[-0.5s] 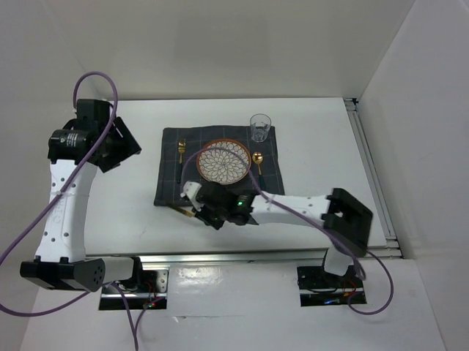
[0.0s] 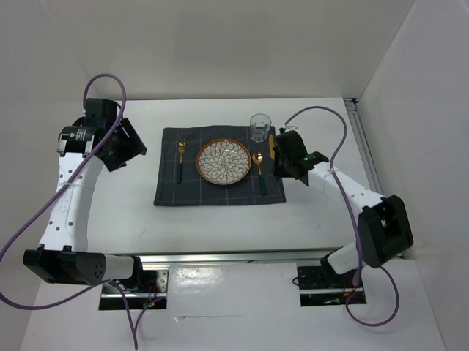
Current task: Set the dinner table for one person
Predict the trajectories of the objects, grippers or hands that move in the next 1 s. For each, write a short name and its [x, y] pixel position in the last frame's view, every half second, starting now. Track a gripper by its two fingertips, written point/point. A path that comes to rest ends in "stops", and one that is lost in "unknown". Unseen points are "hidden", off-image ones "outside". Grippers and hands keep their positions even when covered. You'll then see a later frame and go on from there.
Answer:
gold knife with dark handle: [273, 157] [272, 166] [271, 170]
robot's right gripper: [275, 171]/[278, 171] [273, 180]/[277, 179] [276, 158]/[299, 162]

